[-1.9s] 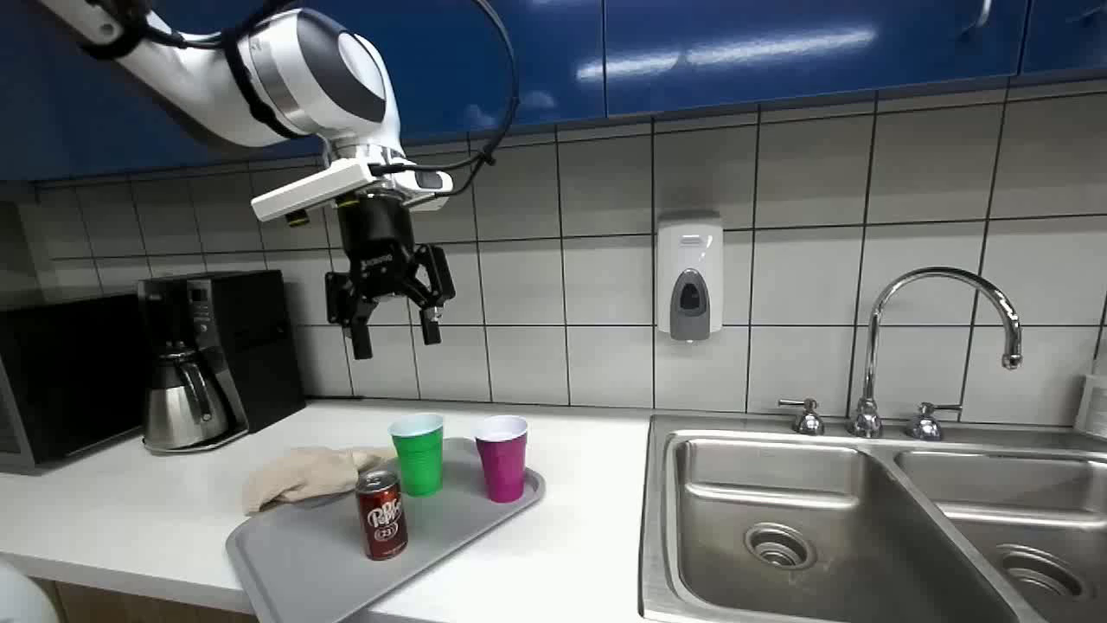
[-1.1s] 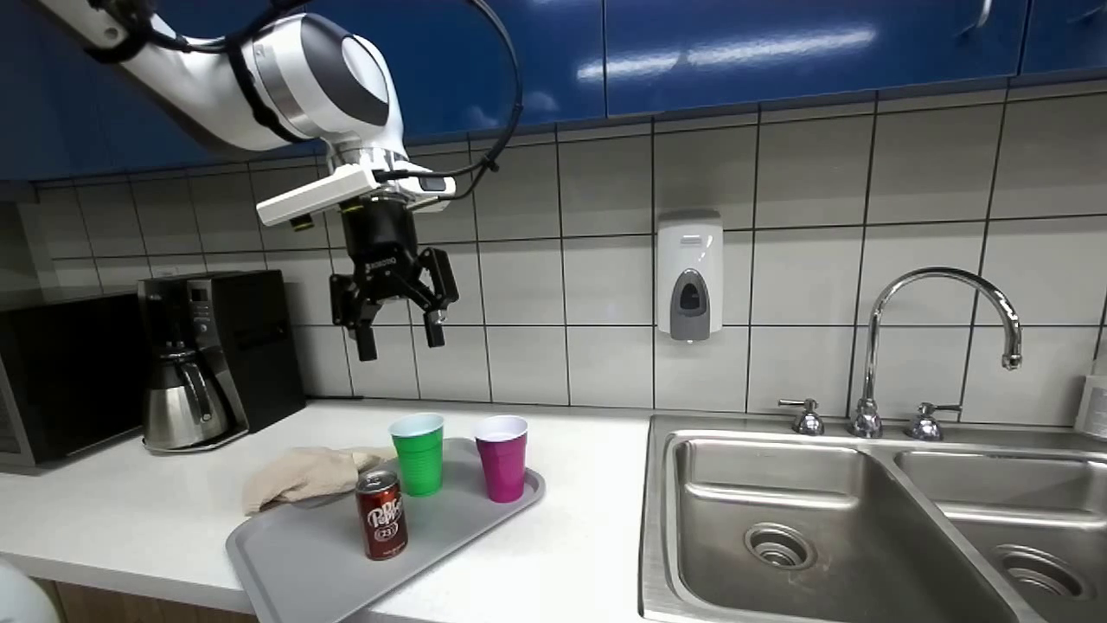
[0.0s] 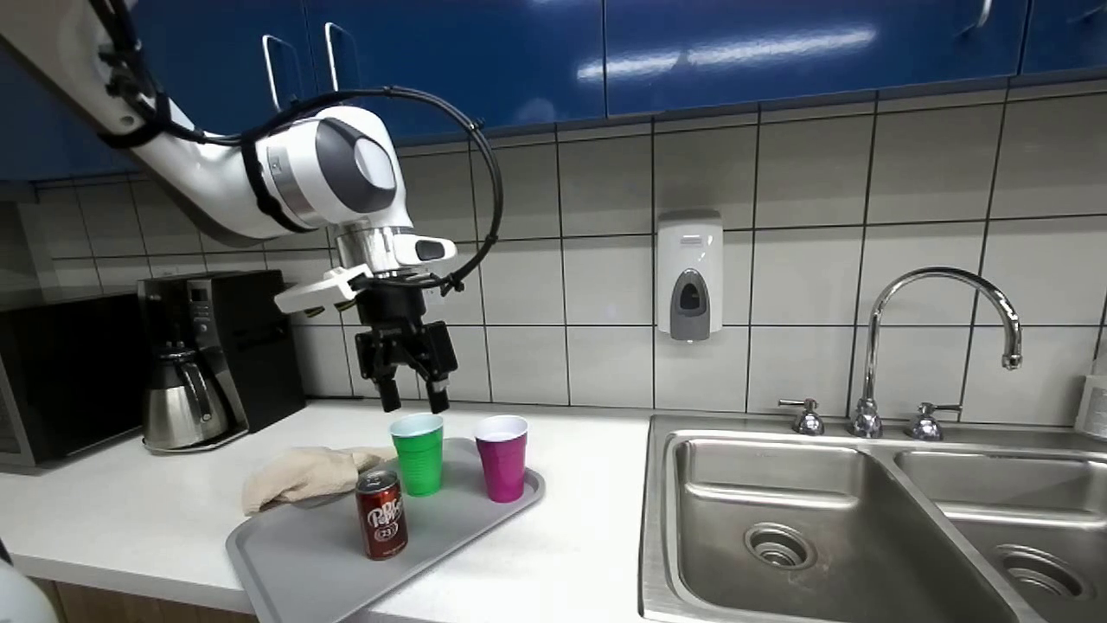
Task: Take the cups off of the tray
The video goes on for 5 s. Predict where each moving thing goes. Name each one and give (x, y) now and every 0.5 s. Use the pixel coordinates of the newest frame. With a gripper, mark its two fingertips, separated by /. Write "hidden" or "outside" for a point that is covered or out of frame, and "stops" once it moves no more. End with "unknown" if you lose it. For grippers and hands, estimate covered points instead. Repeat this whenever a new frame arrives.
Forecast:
green plastic cup: (419, 453) (419, 453) (419, 453) (419, 453) (419, 453) (421, 454) (424, 455) (427, 455) (428, 445) (426, 433) (423, 427)
gripper: (442, 410)/(395, 411) (453, 423)/(411, 420) (459, 424)/(421, 421) (452, 427)/(417, 424) (454, 435)/(420, 432) (454, 444)/(423, 440) (454, 448)/(433, 443) (446, 448)/(442, 447) (444, 439)/(442, 439) (440, 420)/(438, 420) (433, 409)/(431, 408)

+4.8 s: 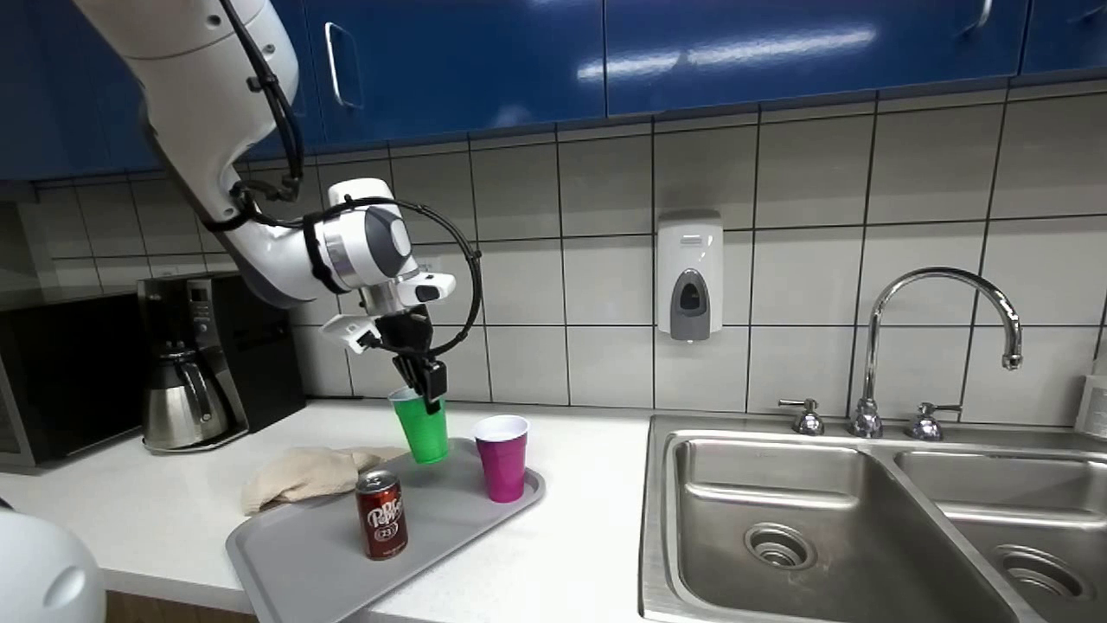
green plastic cup: (422, 424) (426, 431) (430, 441) (442, 463) (454, 485) (471, 501) (480, 524) (485, 538) stops
gripper: (436, 413)/(434, 412) (434, 410)/(432, 409) (444, 428)/(442, 427) (454, 446)/(452, 445) (466, 476)/(465, 474) (483, 491)/(482, 489) (493, 515)/(491, 514) (492, 532)/(491, 529) (495, 538)/(486, 519) (495, 535)/(482, 504) (499, 513)/(487, 482)

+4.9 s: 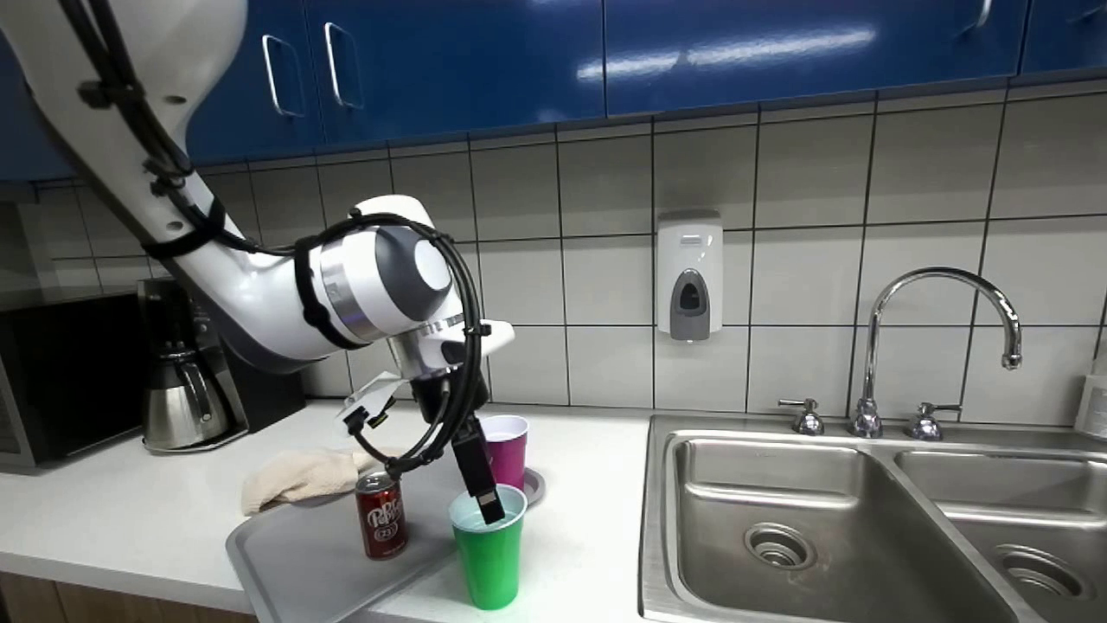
magenta plastic cup: (502, 457) (502, 457) (502, 457) (502, 457) (502, 457) (502, 457) (502, 457) (508, 456) (511, 454) (509, 444) (513, 427)
gripper: (498, 518)/(486, 487) (501, 485)/(489, 454) (514, 450)/(500, 424) (517, 440)/(502, 419) (526, 445)/(511, 426) (518, 453)/(507, 430) (515, 464)/(507, 439) (518, 465)/(515, 454) (519, 461)/(518, 460) (515, 451)/(515, 450) (518, 432)/(518, 431)

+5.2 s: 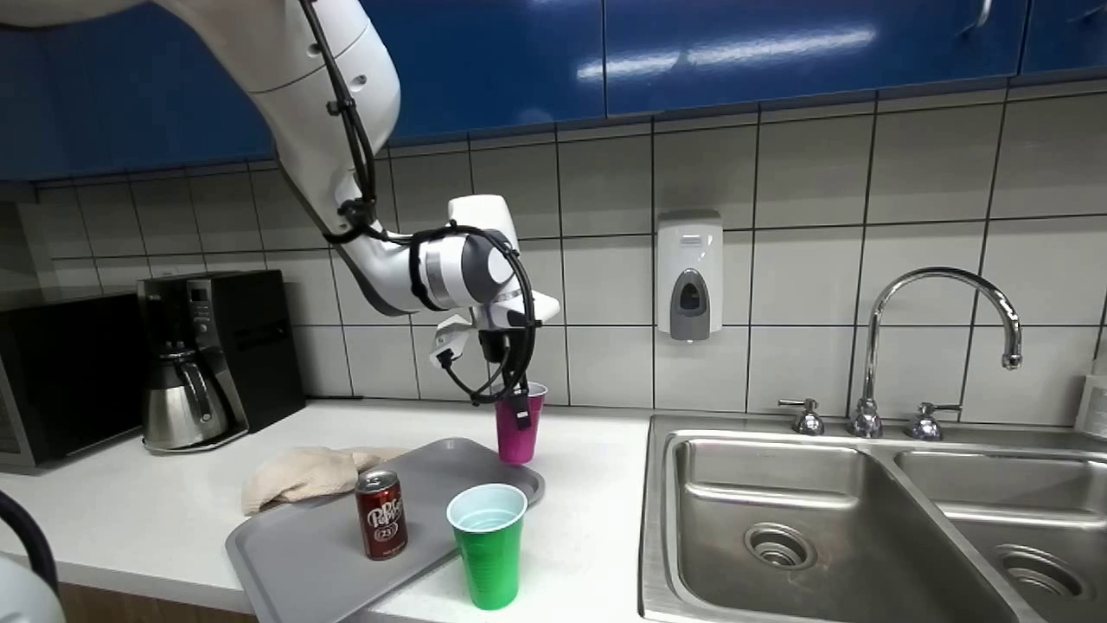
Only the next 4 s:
magenta plastic cup: (519, 422) (538, 422) (558, 433) (573, 444) (584, 450) stops
gripper: (526, 428)/(525, 427) (547, 427)/(546, 426) (565, 440)/(565, 439) (584, 449)/(583, 448) (591, 457)/(590, 455) (595, 461)/(588, 442) (596, 456)/(584, 428) (585, 439)/(573, 412) (555, 426)/(541, 399)

